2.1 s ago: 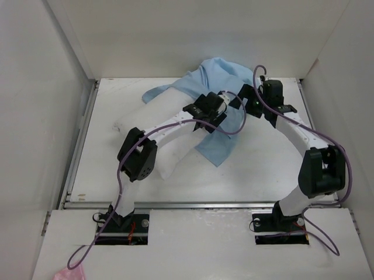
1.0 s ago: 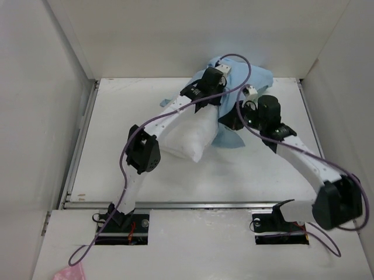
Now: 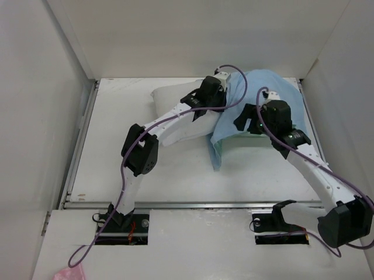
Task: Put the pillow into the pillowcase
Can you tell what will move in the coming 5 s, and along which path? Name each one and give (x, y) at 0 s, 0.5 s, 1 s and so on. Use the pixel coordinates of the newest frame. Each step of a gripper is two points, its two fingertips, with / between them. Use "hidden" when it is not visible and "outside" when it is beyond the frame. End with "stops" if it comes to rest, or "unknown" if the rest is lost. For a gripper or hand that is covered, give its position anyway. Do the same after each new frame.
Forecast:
white pillow: (209, 108) (208, 109) (207, 109) (206, 112) (204, 114) (202, 116) (201, 116) (200, 117) (200, 118) (200, 118) (205, 109)
light blue pillowcase: (256, 108) (251, 108) (247, 108) (248, 113) (248, 117) (249, 120) (251, 120) stops
robot's left gripper: (224, 105)/(225, 105) (220, 104)/(221, 105) (219, 104)/(220, 104) (220, 104)/(221, 104) (203, 103)/(223, 108) (171, 103)/(191, 100) (183, 107)/(186, 106) (189, 107)/(190, 107) (176, 111)/(187, 110) (138, 115)/(156, 105) (128, 127)/(144, 114)
robot's right gripper: (234, 121)/(250, 123) (267, 117)/(280, 128) (263, 115)/(263, 115) (227, 108)/(227, 108) (240, 111)/(256, 113) (217, 101)/(229, 98) (228, 101)/(228, 101) (193, 94)/(193, 94) (187, 109)/(198, 106) (182, 102)/(198, 92) (168, 122)/(179, 113)

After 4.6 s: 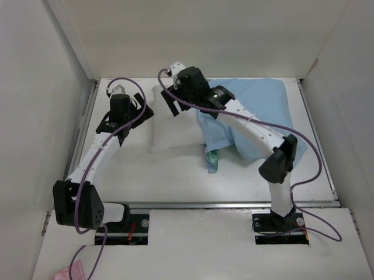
white pillow: (200, 118) (207, 106) (214, 95) (220, 85) (221, 80) (221, 81) (224, 87) (226, 94) (221, 101) (203, 114) (203, 114)
light blue pillowcase: (251, 121) (253, 122) (254, 122) (256, 123) (257, 122) (258, 122) (259, 125) (259, 129) (258, 129) (251, 132) (251, 132)
robot's left gripper: (135, 121)/(152, 111) (127, 126)/(143, 113) (139, 126)/(154, 115) (191, 128)/(201, 122) (205, 122)/(211, 115) (210, 116)/(215, 108) (209, 112)/(209, 112) (186, 98)/(186, 97) (176, 106)/(177, 106) (166, 123)/(166, 122) (166, 121)/(166, 121)
robot's right gripper: (171, 107)/(187, 95) (174, 115)/(174, 114) (216, 62)/(216, 62) (216, 59)/(216, 59) (218, 55)/(218, 55) (216, 57)/(216, 57) (221, 75)/(221, 75) (227, 81)/(227, 81) (214, 88)/(218, 87) (219, 88)/(232, 85) (222, 97)/(232, 96)

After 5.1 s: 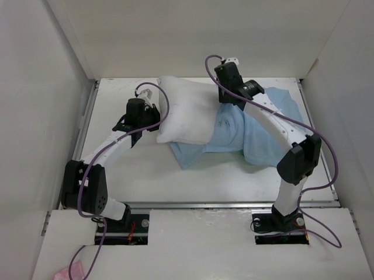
white pillow: (203, 114) (204, 96) (200, 53) (193, 90) (207, 115) (213, 127) (220, 136) (233, 148) (245, 144) stops
light blue pillowcase: (251, 132) (244, 126) (210, 94) (224, 123) (255, 128) (269, 129) (264, 123) (247, 111) (214, 103) (215, 104) (218, 103)
robot's left gripper: (166, 121)/(166, 121) (166, 101)/(167, 101) (155, 28)/(156, 28) (153, 25)/(154, 25) (161, 72)/(161, 72) (178, 88)/(178, 88) (199, 110)/(200, 110) (213, 154)/(213, 154) (198, 147)/(208, 152) (192, 153)/(208, 159) (207, 148)/(208, 148)
robot's right gripper: (225, 96)/(229, 96) (231, 79)/(231, 79) (244, 34)/(244, 34) (234, 25)/(234, 25) (223, 78)/(223, 78) (199, 130)/(207, 122) (247, 112)/(265, 121) (224, 96)/(240, 100) (235, 95)/(256, 98) (229, 139)/(250, 137) (225, 158)/(244, 156)

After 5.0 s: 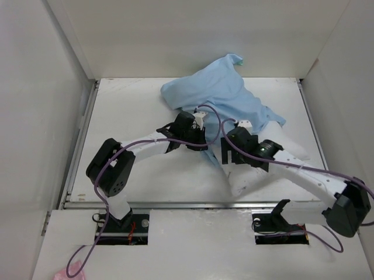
white pillow: (245, 143) (235, 125) (221, 120) (210, 124) (206, 125) (201, 122) (196, 120) (196, 120) (196, 120) (196, 117) (197, 115)
light blue pillowcase: (218, 103) (214, 99) (207, 106) (201, 112) (199, 115) (196, 114) (193, 113) (193, 113) (194, 113) (196, 116) (199, 119)
robot's left gripper: (207, 148)/(208, 148) (210, 153)/(210, 153) (202, 161)/(203, 161) (186, 164)/(194, 165) (185, 142)/(206, 146) (201, 143)/(221, 149) (183, 132)/(204, 138) (211, 139)/(232, 147) (214, 142)/(215, 142) (200, 132)/(201, 132) (204, 120)/(205, 120)
robot's right gripper: (225, 158)/(244, 156) (230, 127)/(230, 127) (216, 119)/(216, 119) (197, 121)/(206, 121) (210, 117)/(229, 118) (224, 135)/(241, 138) (209, 134)/(225, 134) (246, 125)/(264, 133) (241, 141)/(259, 147) (221, 134)/(236, 135) (227, 153)/(227, 153)

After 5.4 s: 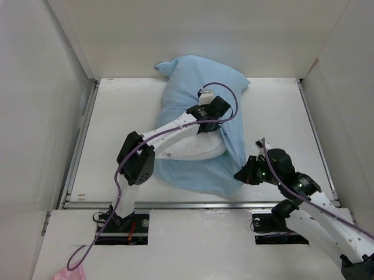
white pillow: (197, 114) (197, 117) (196, 120) (200, 123) (225, 124) (246, 128) (248, 128) (248, 128) (249, 126) (250, 123) (250, 122)
light blue pillowcase: (202, 121) (200, 121) (199, 121) (202, 122) (229, 124) (258, 133) (260, 134) (260, 134) (259, 131) (257, 128) (256, 126)
robot's left gripper: (209, 126)/(209, 126) (183, 149)/(205, 146) (181, 163)/(195, 161) (193, 156)/(194, 156) (202, 147)/(203, 147) (194, 130)/(195, 130) (196, 129)/(197, 129) (198, 129)/(199, 129) (202, 126)/(203, 126) (188, 130)/(204, 127) (146, 125)/(164, 115)
robot's right gripper: (234, 177)/(234, 177) (229, 160)/(243, 158) (204, 145)/(218, 138) (209, 137)/(209, 137) (220, 147)/(220, 147) (215, 150)/(221, 147) (209, 118)/(217, 116) (211, 113)/(211, 113) (185, 106)/(185, 106) (191, 103)/(194, 102) (187, 114)/(199, 103)

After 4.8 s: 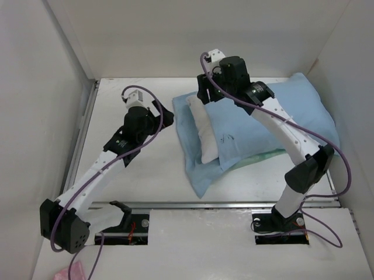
white pillow: (250, 122) (250, 122) (253, 116) (256, 109) (256, 106) (254, 106) (248, 109) (242, 115) (236, 113) (230, 111) (225, 108)
light blue pillowcase: (256, 126) (256, 126) (259, 121) (262, 115) (262, 115) (262, 117) (254, 117) (244, 117) (239, 114) (235, 111) (231, 107)
robot's left gripper: (155, 123)/(173, 114) (146, 131)/(163, 121) (147, 133)/(165, 124) (180, 119)/(196, 118) (199, 115)/(213, 114) (200, 120)/(214, 116) (193, 117)/(194, 117) (160, 108)/(161, 108) (157, 101)/(157, 101) (158, 93)/(158, 92) (157, 99)/(158, 99)
robot's right gripper: (197, 96)/(209, 90) (191, 126)/(204, 112) (211, 118)/(212, 117) (221, 86)/(222, 86) (214, 89)/(215, 89) (213, 86)/(214, 86) (216, 90)/(217, 89) (206, 108)/(207, 107) (197, 120)/(198, 120) (183, 121)/(184, 120) (178, 108)/(183, 107)

